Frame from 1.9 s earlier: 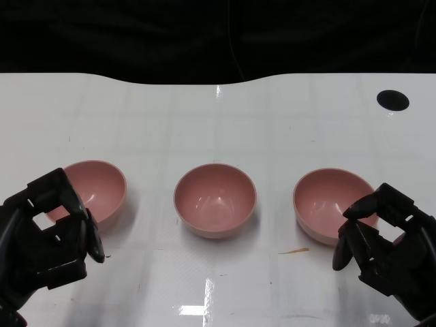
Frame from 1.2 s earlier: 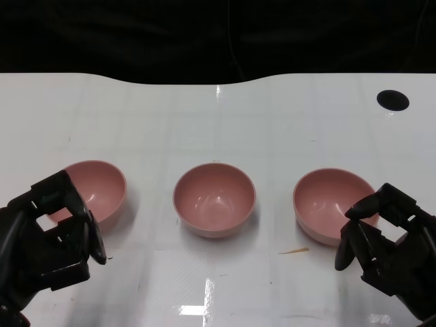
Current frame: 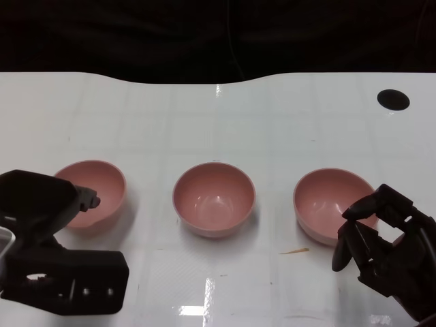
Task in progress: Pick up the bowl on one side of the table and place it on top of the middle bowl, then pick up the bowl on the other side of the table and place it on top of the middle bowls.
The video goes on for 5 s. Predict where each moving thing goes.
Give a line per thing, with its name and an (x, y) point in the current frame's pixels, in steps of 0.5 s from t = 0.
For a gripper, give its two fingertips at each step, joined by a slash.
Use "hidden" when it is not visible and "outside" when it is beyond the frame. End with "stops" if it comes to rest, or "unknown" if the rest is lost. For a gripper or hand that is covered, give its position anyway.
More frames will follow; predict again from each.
pink bowl: (87, 197) (87, 197) (87, 197) (103, 163) (135, 111) (165, 111) (190, 149) (199, 172) (202, 180) (207, 177) (213, 183)
left gripper: (92, 259)/(99, 202) (95, 233)/(113, 185) (97, 235)/(112, 203) (100, 206)/(111, 178) (117, 161)/(131, 134) (139, 159)/(157, 131) (160, 188)/(181, 160) (165, 208)/(188, 180) (168, 214)/(190, 186) (173, 211)/(196, 184) (179, 214)/(203, 190)
right gripper: (335, 270)/(343, 215) (336, 270)/(343, 216) (336, 270)/(343, 216) (337, 270)/(344, 215) (337, 270)/(344, 216) (333, 271)/(341, 216) (328, 272)/(335, 217) (323, 274)/(331, 219) (318, 275)/(326, 220) (316, 275)/(324, 221) (315, 276)/(322, 221)

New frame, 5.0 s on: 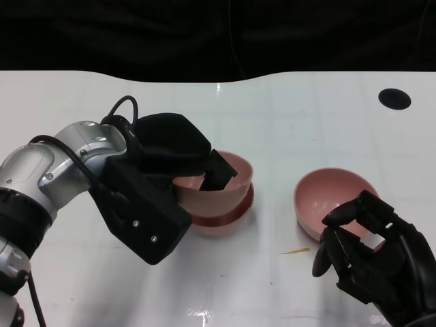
pink bowl: (213, 183) (214, 190) (216, 194) (216, 194) (214, 193) (214, 193) (213, 192) (213, 191) (213, 190) stops
left gripper: (179, 214)/(203, 190) (181, 217)/(206, 197) (180, 219)/(210, 202) (183, 219)/(220, 192) (189, 219)/(234, 174) (191, 232)/(237, 174) (194, 239)/(238, 169) (194, 240)/(235, 170) (193, 243)/(232, 173) (192, 245)/(231, 175) (195, 243)/(234, 172)

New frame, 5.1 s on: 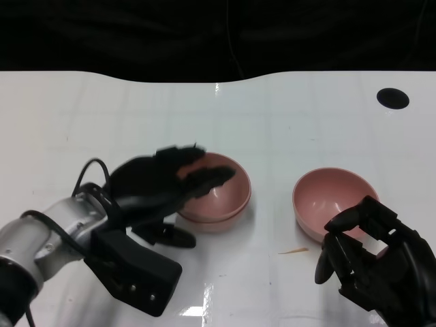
pink bowl: (337, 207) (337, 207) (337, 207) (337, 207) (337, 207) (337, 207) (337, 207) (324, 159) (294, 112) (227, 114) (201, 148)
left gripper: (196, 243)/(235, 172) (177, 240)/(204, 174) (137, 275)/(149, 222) (98, 311)/(95, 270) (95, 317)/(99, 275) (100, 313)/(108, 276) (104, 304)/(109, 262) (106, 303)/(111, 262) (108, 301)/(112, 261) (112, 301)/(118, 264) (117, 301)/(124, 265)
right gripper: (318, 283)/(324, 228) (322, 273)/(323, 226) (328, 258)/(318, 224) (333, 242)/(313, 222) (337, 267)/(322, 193) (330, 268)/(314, 202) (320, 255)/(304, 206) (309, 205)/(301, 169) (286, 159)/(283, 127) (237, 161)/(227, 130) (213, 191)/(201, 164)

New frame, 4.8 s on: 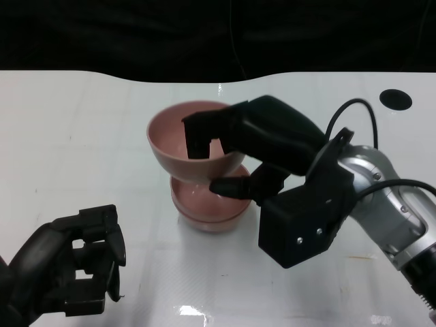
pink bowl: (197, 142) (206, 157) (213, 170) (212, 177) (208, 179) (210, 175) (212, 173) (212, 178) stops
left gripper: (116, 300)/(123, 265) (117, 301)/(125, 266) (119, 302)/(128, 267) (121, 301)/(130, 268) (123, 301)/(131, 268) (124, 302)/(133, 269) (125, 302)/(134, 269) (126, 301)/(134, 269) (126, 299)/(134, 267) (127, 297)/(134, 266) (124, 288)/(127, 255)
right gripper: (210, 186)/(197, 157) (219, 200)/(206, 174) (223, 212)/(211, 188) (220, 221)/(209, 197) (214, 224)/(203, 201) (215, 221)/(204, 198) (215, 220)/(200, 191) (217, 226)/(184, 171) (242, 207)/(215, 159) (267, 188)/(246, 147) (317, 216)/(309, 169)

